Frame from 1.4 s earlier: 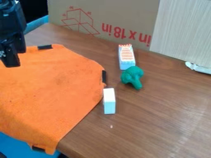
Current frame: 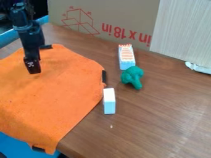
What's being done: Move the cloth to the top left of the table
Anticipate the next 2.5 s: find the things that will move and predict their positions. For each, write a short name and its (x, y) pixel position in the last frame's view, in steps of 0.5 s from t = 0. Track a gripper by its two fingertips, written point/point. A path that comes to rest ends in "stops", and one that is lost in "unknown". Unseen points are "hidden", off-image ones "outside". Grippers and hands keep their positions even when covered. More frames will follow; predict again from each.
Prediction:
orange cloth: (42, 92) (41, 87) (43, 79) (48, 65) (49, 61) (48, 59)
black robot gripper: (35, 73)/(37, 60) (39, 67)/(38, 57) (42, 60)/(39, 52) (46, 50)/(39, 42) (45, 46)/(37, 39) (44, 43)/(35, 38)

